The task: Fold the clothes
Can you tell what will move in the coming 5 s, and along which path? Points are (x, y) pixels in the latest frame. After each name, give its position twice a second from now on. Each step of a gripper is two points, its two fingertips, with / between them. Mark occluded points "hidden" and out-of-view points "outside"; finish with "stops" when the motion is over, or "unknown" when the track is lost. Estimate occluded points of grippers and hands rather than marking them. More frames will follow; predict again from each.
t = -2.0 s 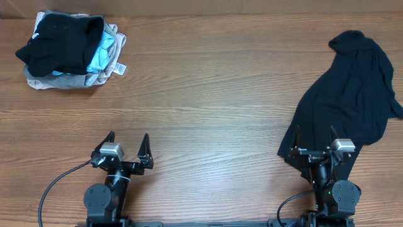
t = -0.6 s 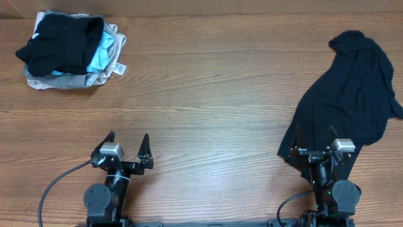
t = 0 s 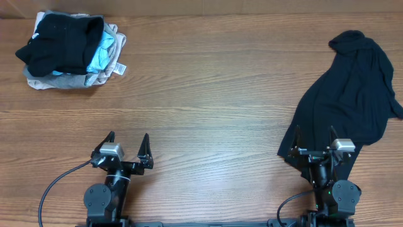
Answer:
black t-shirt: (345, 110) (345, 110) (345, 110) (345, 110) (345, 110) (345, 110) (345, 110) (345, 110) (345, 110) (334, 107) (314, 101)
robot's left gripper: (114, 133)/(145, 134) (114, 133)/(145, 134) (107, 134)/(139, 132) (106, 135)/(137, 132) (107, 133)/(138, 130) (93, 108)/(130, 104) (100, 89)/(135, 86) (118, 103)/(148, 99) (122, 101)/(151, 97) (122, 101)/(151, 96) (126, 99)/(147, 96)
robot's right gripper: (296, 127)/(329, 128) (296, 127)/(328, 128) (296, 127)/(329, 128) (296, 127)/(329, 127) (304, 122)/(341, 119) (320, 91)/(361, 91) (345, 17)/(377, 26) (391, 53)/outside (387, 96)/(396, 110) (379, 110)/(384, 118) (340, 98)/(340, 98)

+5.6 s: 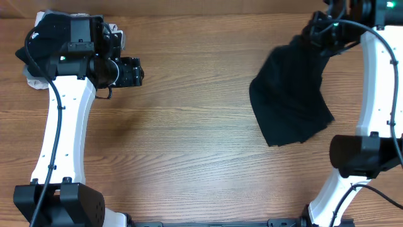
black t-shirt: (292, 95) (278, 104) (264, 113) (247, 117) (236, 132) (251, 123) (258, 95) (257, 95) (257, 95) (258, 94) (262, 93)
robot's left gripper: (119, 78)/(142, 75) (109, 84)/(132, 79) (127, 83)/(150, 84) (130, 73)/(152, 76) (114, 70)/(139, 71) (114, 70)/(139, 71) (123, 71)/(147, 74) (141, 85)/(163, 88) (152, 93)/(176, 96) (160, 114)/(183, 115) (170, 106)/(192, 110)
robot's right gripper: (297, 42)/(297, 43) (291, 48)/(291, 48) (284, 57)/(284, 57) (266, 51)/(266, 51) (272, 79)/(272, 79) (286, 25)/(286, 25) (288, 33)/(323, 38) (295, 59)/(332, 65) (247, 127)/(276, 129) (244, 146)/(260, 148) (265, 142)/(265, 142)

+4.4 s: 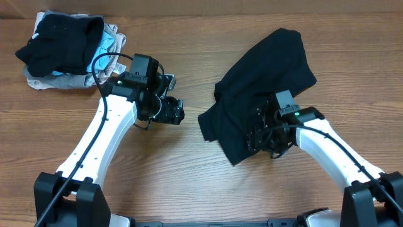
black t-shirt: (257, 95) (261, 93) (265, 92) (272, 91) (273, 91) (252, 82) (241, 95) (230, 108) (225, 115) stops
robot's left gripper: (160, 114)/(182, 116) (165, 105)/(187, 108) (186, 104)/(207, 114) (198, 110)/(217, 119) (206, 121)/(206, 121) (149, 48)/(149, 48) (118, 48)/(118, 49) (136, 62)/(136, 62) (155, 76)/(155, 76) (164, 81)/(164, 81) (164, 80)/(164, 80)
robot's right gripper: (244, 145)/(262, 147) (258, 149)/(258, 149) (290, 105)/(290, 105) (329, 104)/(329, 104) (331, 104)/(331, 104) (331, 106)/(331, 106) (347, 102)/(347, 102) (332, 96)/(333, 96) (307, 94)/(307, 94) (292, 94)/(305, 101) (275, 115)/(285, 120)

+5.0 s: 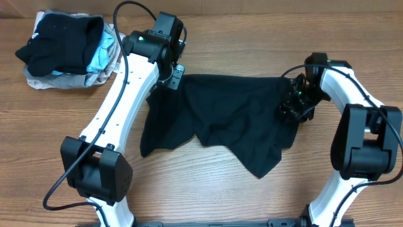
black t-shirt: (224, 115) (224, 115) (225, 114) (232, 108) (232, 109) (232, 110) (231, 108) (245, 77) (252, 63) (220, 148) (255, 73)
robot's left gripper: (164, 80)/(164, 80) (164, 80)/(164, 80) (164, 80)/(164, 80) (161, 77)/(161, 77) (161, 77)/(161, 77) (161, 77)/(161, 77) (160, 76)/(160, 76) (146, 36)/(146, 36) (95, 24)/(96, 24) (26, 69)/(27, 69) outside
robot's right gripper: (275, 115)/(285, 120) (274, 118)/(280, 122) (279, 105)/(280, 106) (306, 86)/(306, 86) (304, 86)/(306, 88) (295, 91)/(302, 94) (298, 87)/(298, 87) (350, 40)/(350, 40) outside outside outside

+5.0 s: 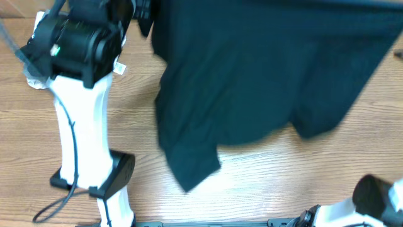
black t-shirt: (255, 73) (250, 65) (245, 57) (227, 91) (222, 109) (229, 96) (236, 84) (235, 83) (228, 89) (224, 93) (224, 93)
robot's left gripper: outside outside outside (28, 28)/(29, 28) (74, 30)/(75, 30) (125, 23)/(126, 23) (148, 14)/(148, 14) outside (124, 43)/(153, 43) (154, 66)/(168, 68) (163, 78)/(175, 79)
robot's right gripper: outside outside outside outside outside (386, 70)/(386, 70) (365, 47)/(365, 47) (347, 18)/(372, 33) (338, 39)/(363, 57) stops

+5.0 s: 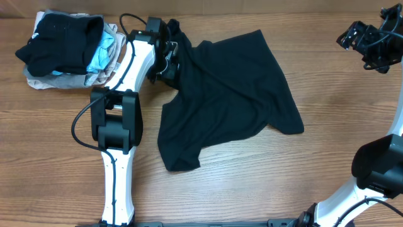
black t-shirt: (224, 93) (216, 89) (209, 85) stops
robot's left gripper: (163, 78)/(175, 79) (166, 77)/(166, 77) (126, 38)/(133, 39) (107, 44)/(140, 42) (94, 45)/(137, 42) (113, 79)/(157, 81) (134, 115)/(170, 113) (154, 153)/(171, 150) (154, 156)/(166, 154) (160, 150)/(160, 150) (138, 141)/(152, 140)
robot's right gripper: (338, 41)/(363, 58) (338, 41)/(363, 58) (338, 41)/(364, 57) (341, 44)/(369, 62) (358, 69)/(395, 88) (364, 97)/outside (334, 113)/(367, 135) (318, 112)/(346, 132) (315, 107)/(343, 126) stops

